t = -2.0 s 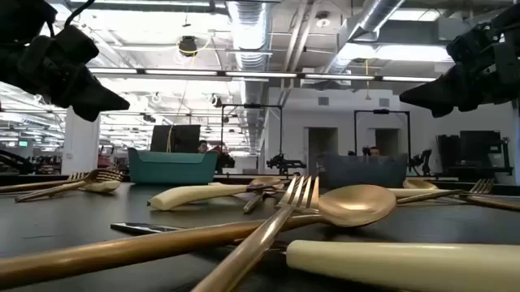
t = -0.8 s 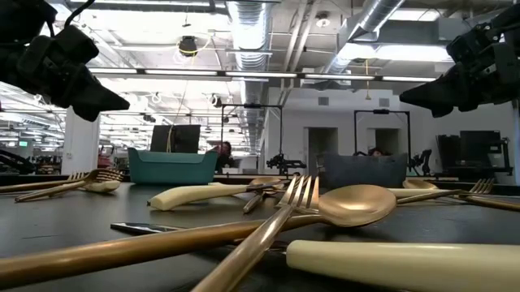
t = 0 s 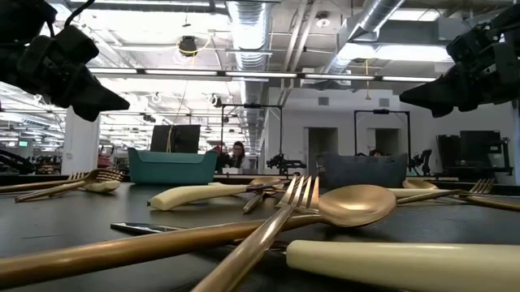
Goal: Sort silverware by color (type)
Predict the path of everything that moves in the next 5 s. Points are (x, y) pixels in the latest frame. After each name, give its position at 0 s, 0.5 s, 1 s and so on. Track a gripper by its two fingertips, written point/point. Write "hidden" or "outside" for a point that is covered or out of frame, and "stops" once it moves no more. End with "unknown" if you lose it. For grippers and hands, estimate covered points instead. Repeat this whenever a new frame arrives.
left gripper: (129, 105)/(127, 107) (129, 105)/(127, 107) (129, 105)/(127, 107) (129, 105)/(127, 107) (129, 105)/(127, 107) (129, 105)/(127, 107) (129, 105)/(127, 107) (131, 109)/(129, 110) (137, 116)/(134, 118) (142, 124)/(140, 126) (149, 120)/(147, 122)
right gripper: (400, 97)/(401, 99) (400, 97)/(401, 99) (400, 97)/(401, 99) (400, 97)/(401, 99) (400, 97)/(401, 99) (400, 97)/(401, 99) (400, 97)/(401, 99) (396, 94)/(398, 97) (388, 88)/(390, 92) (379, 81)/(383, 86) (374, 106)/(377, 116)

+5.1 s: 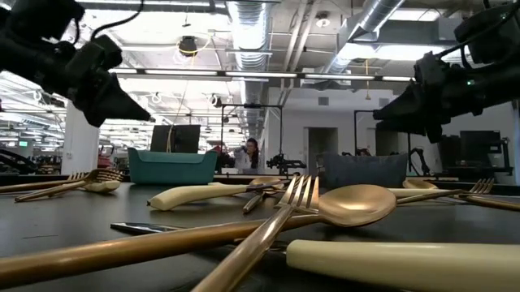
gold fork: (55, 183) (55, 183) (55, 183) (53, 183) (51, 164) (46, 89) (19, 59) hidden hidden hidden hidden
left gripper: (151, 118)/(149, 119) (148, 138)/(149, 135) (117, 166)/(122, 163) (109, 177)/(114, 175) (109, 164)/(114, 162) (109, 101)/(113, 98) (64, 73)/(70, 70) (48, 82)/(54, 78) (67, 90)/(75, 85) (87, 97)/(96, 92) (128, 105)/(137, 99)

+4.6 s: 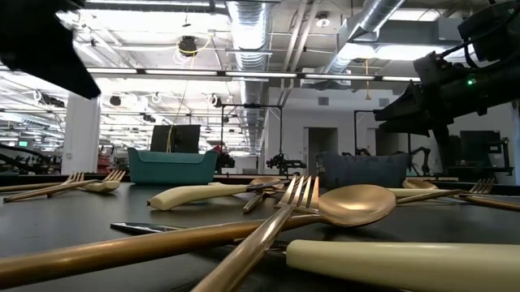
gold spoon: (270, 188) (270, 188) (270, 188) (270, 188) (270, 188) (270, 188) (271, 188) (273, 180) (250, 157) (227, 134) (204, 123)
cream-handled knife: (207, 193) (207, 193) (207, 193) (207, 193) (207, 193) (207, 193) (206, 193) (196, 193) (166, 202) (136, 210) (130, 212)
cream-handled knife: (248, 191) (248, 191) (248, 191) (248, 191) (248, 191) (243, 191) (232, 191) (224, 192) (207, 195) (190, 198) (187, 199)
gold fork: (262, 237) (262, 237) (262, 237) (262, 237) (262, 237) (262, 237) (262, 237) (262, 237) (267, 238) (271, 238) (272, 238)
left gripper: (91, 99)/(100, 93) (137, 107)/(146, 101) (184, 114)/(191, 108) (230, 122)/(237, 116) (248, 144)/(256, 136) (259, 167)/(267, 159) (260, 185)/(266, 181) (265, 175)/(269, 172) (249, 142)/(254, 137) (234, 108)/(239, 103) (215, 98)/(222, 93)
right gripper: (375, 117)/(379, 127) (373, 122)/(378, 132) (372, 127)/(377, 138) (371, 131)/(376, 143) (354, 122)/(358, 133) (344, 116)/(347, 127) (344, 117)/(348, 129) (347, 123)/(351, 134) (349, 125)/(352, 136) stops

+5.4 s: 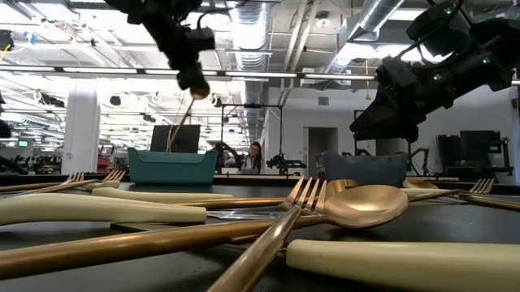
cream-handled knife: (187, 199) (187, 199) (187, 199) (187, 199) (187, 199) (187, 199) (197, 200) (197, 200) (205, 179) (210, 146) (260, 79)
left gripper: (200, 95)/(207, 90) (173, 107)/(191, 111) (217, 107)/(222, 103) (240, 90)/(245, 82) (239, 96)/(240, 84) (210, 191)/(216, 184) (223, 187)/(229, 180) (204, 195)/(213, 189) (206, 183)/(215, 176) (223, 149)/(228, 144) (265, 80)/(269, 76)
right gripper: (350, 127)/(354, 138) (350, 127)/(354, 138) (362, 148)/(368, 157) (383, 169)/(392, 176) (359, 131)/(363, 142) (357, 128)/(361, 140) (356, 128)/(360, 139) (356, 128)/(360, 140) (351, 114)/(355, 127) (344, 89)/(346, 106) (331, 49)/(334, 71)

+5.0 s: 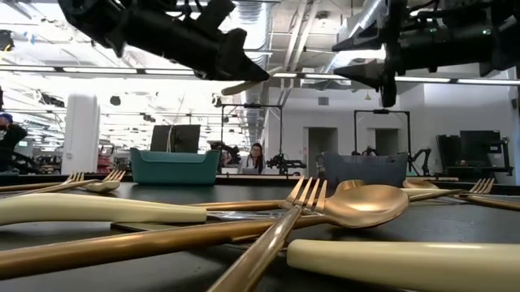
cream-handled knife: (260, 79) (271, 67) (277, 90) (329, 107) (350, 123) (360, 138) (361, 152) (361, 167) stops
left gripper: (265, 80)/(269, 76) (273, 71)/(277, 67) (271, 77)/(274, 73) (249, 122)/(253, 117) (242, 134)/(246, 130) (240, 136)/(243, 132) (242, 133)/(246, 129) (245, 130)/(249, 126) (241, 128)/(249, 122) (237, 128)/(248, 119) (239, 130)/(246, 116)
right gripper: (331, 49)/(334, 71) (309, 46)/(314, 65) (309, 58)/(312, 64) (350, 71)/(353, 74) (365, 88)/(367, 91) (370, 106)/(372, 109) (372, 118)/(377, 123) (373, 130)/(382, 136) (364, 105)/(368, 115) (350, 79)/(350, 94) (331, 91)/(333, 107)

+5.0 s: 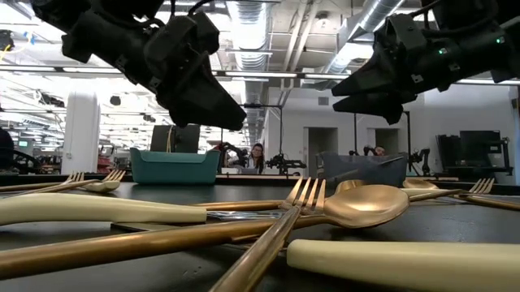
gold fork: hidden hidden hidden hidden hidden hidden hidden (417, 103) (333, 70) (294, 79) (216, 96)
gold fork: (447, 193) (447, 193) (447, 193) (447, 193) (447, 193) (447, 193) (445, 193) (439, 192) (435, 192) stops
left gripper: (239, 130)/(246, 116) (249, 128)/(253, 111) (268, 136)/(274, 120) (286, 148)/(295, 134) (292, 156)/(301, 145) (290, 160)/(297, 152) (294, 154)/(301, 146) (310, 114)/(317, 105) (322, 69)/(330, 60) (302, 73)/(306, 67) (221, 94)/(227, 87)
right gripper: (331, 91)/(333, 107) (352, 119)/(352, 134) (411, 151)/(411, 164) (489, 170)/(489, 183) (518, 184)/(518, 194) (518, 191)/(518, 198) (473, 152)/(475, 156) (367, 56)/(373, 59) (305, 0)/(310, 0) (290, 0)/(292, 1) (294, 0)/(291, 6)

